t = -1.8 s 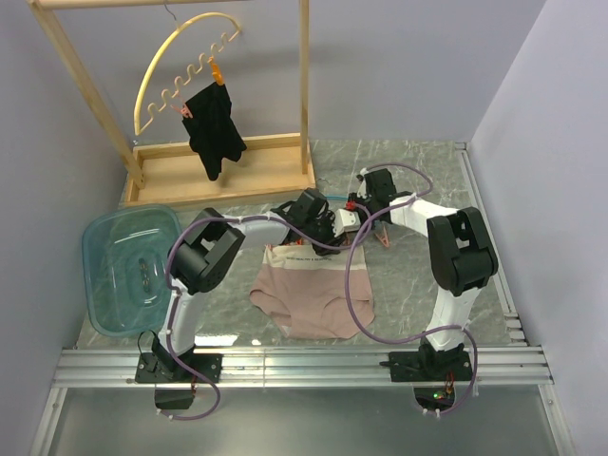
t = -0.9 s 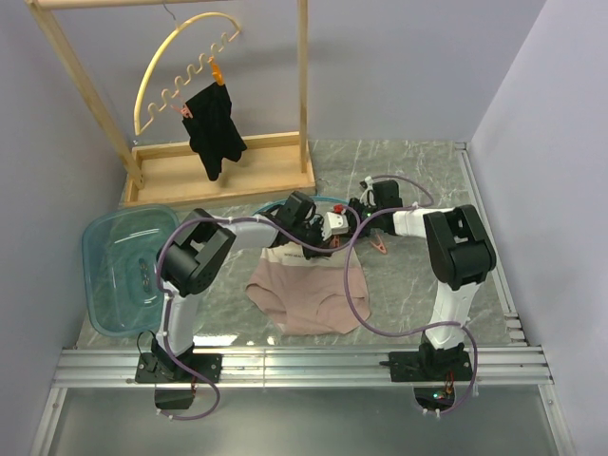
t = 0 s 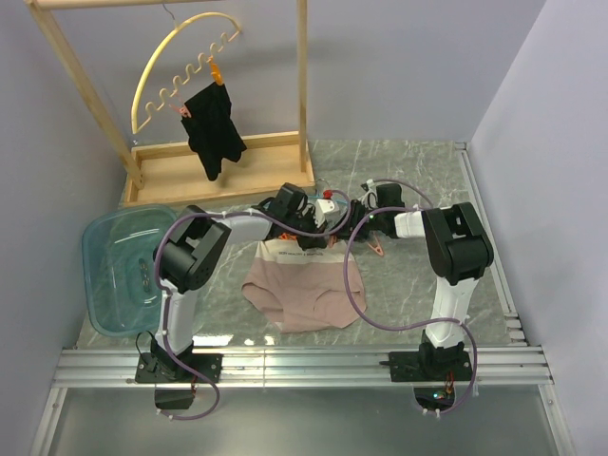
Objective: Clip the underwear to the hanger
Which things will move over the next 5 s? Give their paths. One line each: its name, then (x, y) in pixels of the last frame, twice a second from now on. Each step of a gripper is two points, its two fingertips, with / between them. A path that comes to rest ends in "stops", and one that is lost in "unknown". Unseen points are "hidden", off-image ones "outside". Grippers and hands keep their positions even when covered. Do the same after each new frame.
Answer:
robot's left gripper: (326, 246)/(326, 246) (324, 242)/(324, 242) (323, 243)/(323, 243) (320, 239)/(320, 239) (320, 238)/(321, 240) (316, 227)/(322, 237) (294, 186)/(310, 209) (271, 169)/(293, 189) (259, 177)/(284, 192) (248, 171)/(274, 182) (243, 167)/(270, 177)
robot's right gripper: (329, 232)/(333, 234) (329, 233)/(332, 235) (329, 233)/(332, 235) (329, 233)/(332, 235) (327, 231)/(334, 235) (331, 230)/(342, 235) (339, 200)/(360, 196) (345, 198)/(359, 191) (343, 207)/(349, 202) (348, 209)/(348, 209) (360, 212)/(360, 212)

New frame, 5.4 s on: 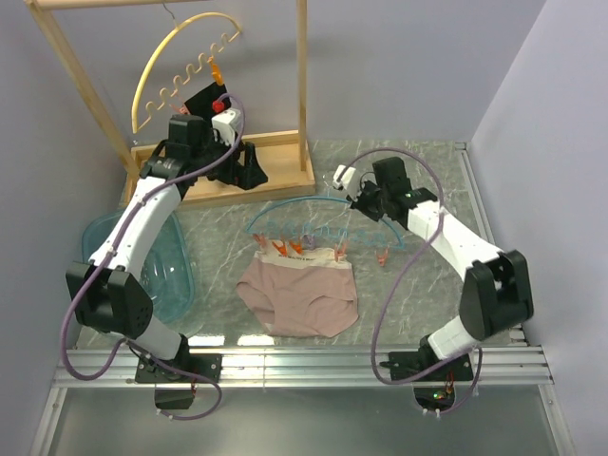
pink underwear: (297, 290) (303, 272) (306, 267) (299, 227) (261, 196) (244, 165) (238, 119) (253, 116) (256, 111) (259, 122) (237, 129)
blue clip hanger: (324, 223) (310, 202) (307, 201) (289, 167) (249, 137) (217, 94) (229, 59) (237, 53) (242, 50) (241, 58) (225, 62)
robot's left gripper: (243, 168)/(267, 178) (256, 186)/(271, 195) (272, 216)/(274, 218) (253, 188)/(255, 189) (208, 160)/(212, 161) (191, 119)/(195, 119) (204, 86)/(207, 87) (213, 80)/(217, 80) (223, 82)/(226, 83) (216, 87)/(236, 91) (182, 73)/(222, 83)
robot's right gripper: (361, 207)/(361, 207) (356, 182)/(356, 182) (354, 178)/(354, 178) (348, 185)/(367, 153) (363, 166)/(392, 136) (369, 170)/(402, 143) (369, 174)/(401, 148) (368, 174)/(400, 148) (368, 175)/(400, 149) (368, 177)/(399, 151) (368, 181)/(400, 155)

